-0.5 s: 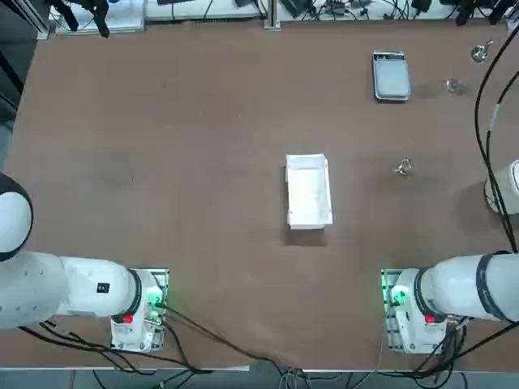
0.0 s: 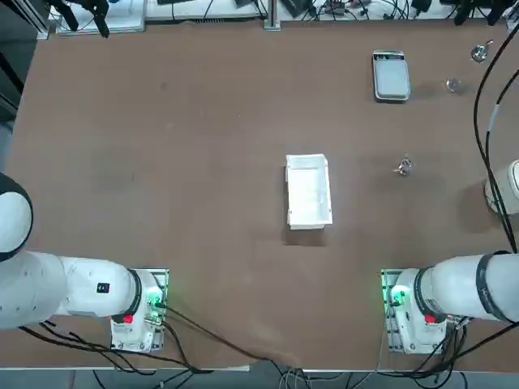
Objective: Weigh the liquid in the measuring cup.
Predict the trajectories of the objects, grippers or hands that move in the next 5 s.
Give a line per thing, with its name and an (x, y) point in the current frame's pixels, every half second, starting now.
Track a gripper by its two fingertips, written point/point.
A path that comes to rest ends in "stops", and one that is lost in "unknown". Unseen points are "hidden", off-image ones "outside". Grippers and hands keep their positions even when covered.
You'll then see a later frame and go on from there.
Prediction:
right gripper: (457, 24)/(491, 23) (430, 48)/(461, 50) (403, 71)/(430, 77) (385, 98)/(407, 111) (385, 115)/(398, 130) (387, 128)/(391, 148) (393, 142)/(393, 160) (397, 151)/(396, 171) (401, 153)/(400, 173) (405, 156)/(404, 175) (410, 158)/(408, 177)

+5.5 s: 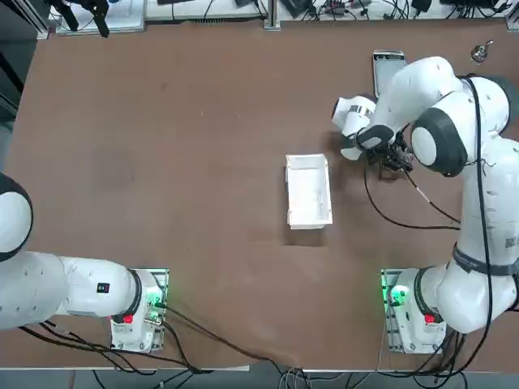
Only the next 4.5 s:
small clear measuring cup: (405, 160) (401, 124) hidden hidden hidden hidden hidden hidden (395, 75) (395, 75)
right gripper: (408, 152)/(410, 170) (401, 116)/(406, 129) (396, 86)/(405, 98) (391, 75)/(403, 85) (389, 73)/(402, 83) (384, 69)/(399, 82) (380, 62)/(399, 75) (383, 47)/(406, 52) (393, 34)/(421, 32) (427, 22)/(456, 21)

